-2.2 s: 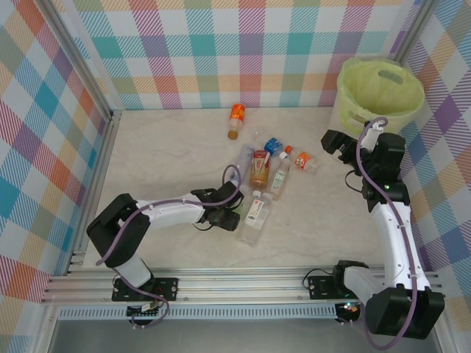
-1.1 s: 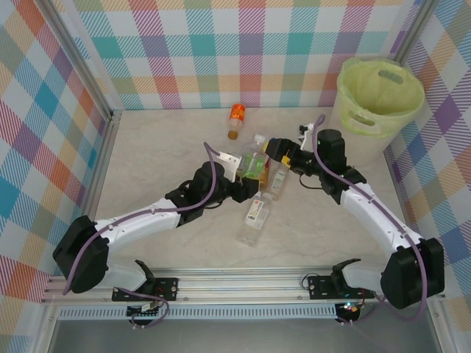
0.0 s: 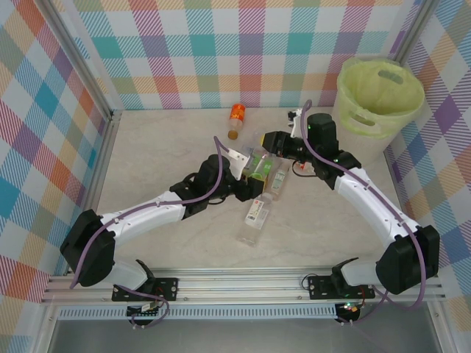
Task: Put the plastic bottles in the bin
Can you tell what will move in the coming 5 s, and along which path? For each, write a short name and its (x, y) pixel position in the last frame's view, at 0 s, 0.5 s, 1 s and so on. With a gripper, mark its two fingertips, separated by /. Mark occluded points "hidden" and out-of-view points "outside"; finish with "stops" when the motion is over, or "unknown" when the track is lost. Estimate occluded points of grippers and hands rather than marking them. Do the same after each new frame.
clear bottle with green label: (263, 166) (265, 166) (293, 136) (335, 86) (356, 79) hidden hidden hidden hidden (366, 105) (366, 105)
robot's left gripper: (253, 175)/(263, 182) (245, 171)/(265, 181) (210, 172)/(233, 174) (192, 177)/(215, 173) (195, 179)/(217, 176) (200, 186)/(222, 183) (206, 189)/(229, 187) (219, 201)/(244, 204) (230, 230)/(255, 241) (234, 229)/(257, 243) (243, 229)/(260, 241)
robot's right gripper: (261, 140)/(266, 141) (264, 140)/(269, 141) (287, 125)/(295, 126) (367, 54)/(376, 58) (384, 52)/(391, 59) (370, 53)/(391, 65) (353, 74)/(381, 85) (318, 118)/(336, 125) (298, 139)/(314, 145) stops

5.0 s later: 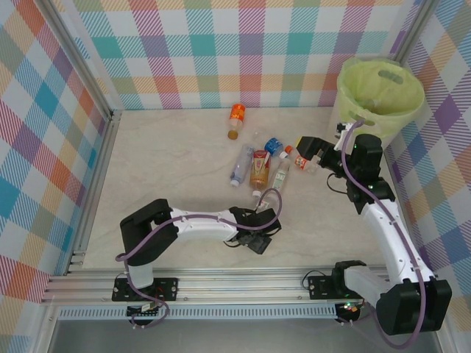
square clear bottle with white label: (260, 218) (257, 214) (255, 188) (252, 162) (259, 165) (264, 166) (268, 167) (275, 164) (301, 125) hidden hidden
robot's left gripper: (243, 229)/(260, 241) (244, 230)/(258, 240) (240, 201)/(256, 209) (242, 181)/(259, 187) (249, 184)/(264, 192) (251, 185)/(266, 193) (252, 185)/(267, 194) (243, 179)/(265, 191) (195, 177)/(219, 172) (190, 185)/(213, 177) (194, 191)/(216, 184)
robot's right gripper: (299, 140)/(315, 146) (300, 139)/(317, 146) (302, 139)/(318, 148) (283, 137)/(294, 145) (270, 138)/(282, 146) (265, 138)/(273, 143) (267, 141)/(273, 143) (278, 138)/(284, 139) (305, 107)/(315, 106) (370, 32)/(385, 34) (388, 48)/(401, 49)

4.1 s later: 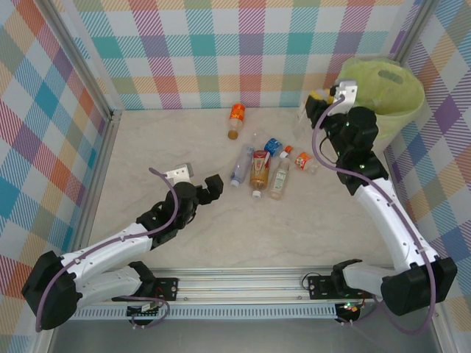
clear bluish water bottle: (242, 164) (242, 164) (242, 164) (242, 164) (242, 164) (243, 164) (244, 161) (244, 156) (261, 149) (268, 148) (270, 148)
robot's left gripper: (192, 181)/(215, 175) (190, 186)/(213, 179) (197, 191)/(219, 184) (205, 189)/(228, 183) (219, 181)/(243, 179) (228, 172)/(247, 178) (229, 174)/(242, 178) (226, 177)/(238, 180) (252, 165)/(260, 168) (260, 164)/(266, 166) (261, 164)/(267, 166)
robot's right gripper: (312, 93)/(324, 92) (378, 32)/(393, 34) (384, 54)/(397, 55) (374, 61)/(399, 60) (365, 75)/(402, 78) (331, 121)/(356, 129) (323, 129)/(345, 138) (305, 133)/(320, 143) (277, 140)/(289, 149) (264, 131)/(275, 140) (264, 132)/(269, 135)

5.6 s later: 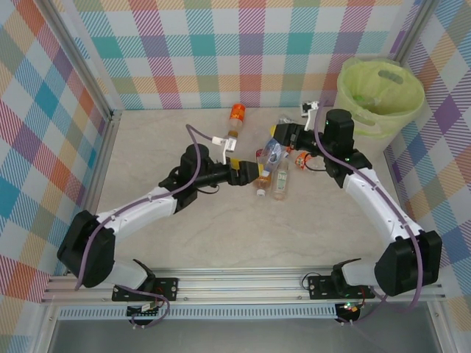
clear bluish water bottle: (275, 146) (315, 103) hidden hidden hidden hidden hidden hidden hidden hidden hidden
orange-label bottle with orange cap: (302, 160) (302, 160) (302, 160) (302, 160) (302, 160) (302, 160) (302, 160) (302, 160) (302, 158) (310, 142) (320, 111)
robot's left gripper: (248, 163)/(262, 167) (214, 167)/(234, 168) (206, 169)/(227, 169) (205, 170)/(226, 170) (202, 176)/(224, 173) (197, 178)/(218, 172) (198, 181)/(220, 175) (206, 184)/(228, 179) (216, 182)/(237, 180) (214, 181)/(235, 179) (210, 182)/(231, 179)
robot's right gripper: (272, 129)/(278, 129) (303, 94)/(315, 93) (372, 53)/(388, 54) (360, 65)/(391, 67) (335, 87)/(367, 88) (303, 134)/(324, 140) (296, 156)/(318, 154) (298, 164)/(314, 154) (296, 168)/(307, 160) (304, 154)/(315, 146) (305, 126)/(317, 120)

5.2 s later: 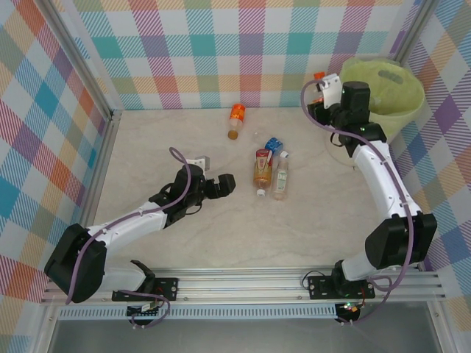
orange-label bottle with orange cap: (325, 96) (352, 61) (367, 62) (374, 74) (381, 90) (386, 102) stops
orange-label bottle with gold cap: (235, 121) (235, 121) (235, 121) (235, 121) (235, 121) (235, 121) (235, 121) (236, 120) (237, 119) (238, 107) (245, 109)
robot's left gripper: (209, 182)/(231, 179) (206, 186)/(228, 182) (205, 187)/(227, 182) (206, 190)/(228, 185) (208, 165)/(230, 158) (216, 147)/(238, 144) (224, 133)/(241, 133) (227, 134)/(236, 134) (228, 136)/(236, 136) (233, 118)/(242, 118) (225, 137)/(234, 138)
robot's right gripper: (313, 104)/(327, 99) (345, 65)/(362, 60) (360, 64)/(378, 60) (372, 76)/(400, 74) (354, 84)/(385, 90) (326, 124)/(348, 131) (327, 129)/(350, 137) (329, 132)/(353, 139) (330, 133)/(354, 139) (326, 140)/(349, 146) (317, 134)/(334, 144)

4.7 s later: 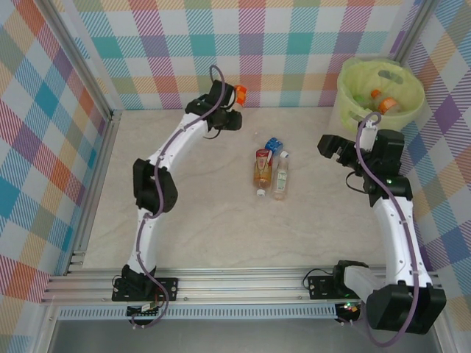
orange-label bottle with gold cap: (237, 101) (250, 115) (270, 127) (291, 131) (295, 128) (304, 124) (342, 105) (375, 89) (394, 80) (374, 95) (367, 100)
robot's left gripper: (228, 122)/(237, 122) (229, 143)/(238, 144) (262, 150)/(268, 152) (279, 157)/(283, 159) (282, 158)/(287, 160) (258, 157)/(272, 162) (218, 162)/(238, 164) (213, 167)/(233, 167) (211, 170)/(231, 169) (211, 170)/(231, 168) (212, 178)/(232, 174)
robot's right gripper: (322, 139)/(343, 146) (313, 132)/(327, 143) (295, 127)/(303, 139) (282, 127)/(289, 133) (284, 129)/(289, 131) (287, 128)/(295, 130) (328, 99)/(341, 103) (384, 77)/(394, 89) (393, 69)/(396, 84) (390, 62)/(391, 88) (391, 68)/(401, 93)

